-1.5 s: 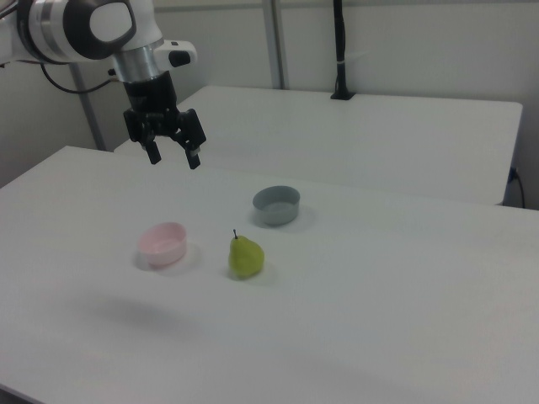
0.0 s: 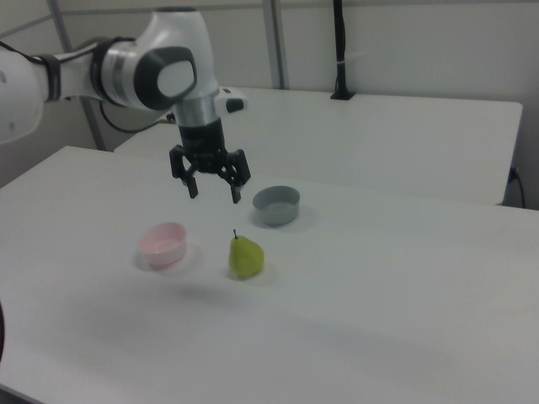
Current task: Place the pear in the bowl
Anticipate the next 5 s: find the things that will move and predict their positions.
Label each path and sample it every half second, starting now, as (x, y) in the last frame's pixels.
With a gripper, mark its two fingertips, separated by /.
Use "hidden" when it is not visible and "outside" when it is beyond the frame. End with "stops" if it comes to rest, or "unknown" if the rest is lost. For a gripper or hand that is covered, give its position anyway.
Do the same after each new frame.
green pear: (246, 257) (246, 257) (246, 257) (245, 254) (244, 250) (243, 247) (236, 228) (224, 200) (201, 189) (165, 192) (149, 202)
gripper: (236, 201)/(197, 197) (248, 226)/(210, 222) (259, 251)/(224, 247) (263, 257)/(229, 253) (261, 259)/(233, 256) (261, 257)/(233, 254) (250, 226)/(221, 224) (238, 192)/(208, 190) (214, 189)/(186, 188) (165, 189)/(139, 189) (163, 207)/(137, 206)

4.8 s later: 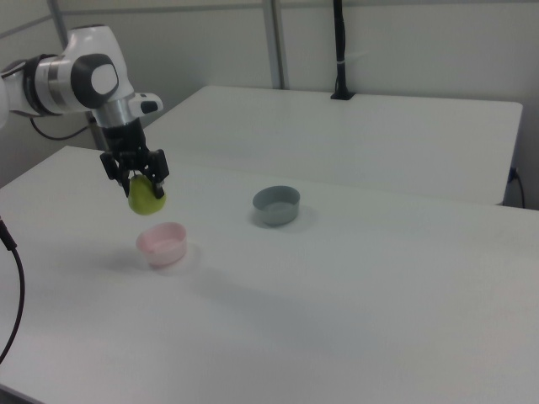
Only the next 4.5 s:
green pear: (146, 194) (154, 212) (157, 223) (156, 230) (155, 236) stops
gripper: (160, 196)/(133, 196) (168, 217)/(142, 216) (172, 225)/(146, 224) (172, 232)/(146, 231) (169, 235)/(144, 234) (173, 233)/(144, 232) (177, 223)/(146, 221) (192, 180)/(159, 177) (197, 161)/(164, 156) (200, 161)/(167, 154)

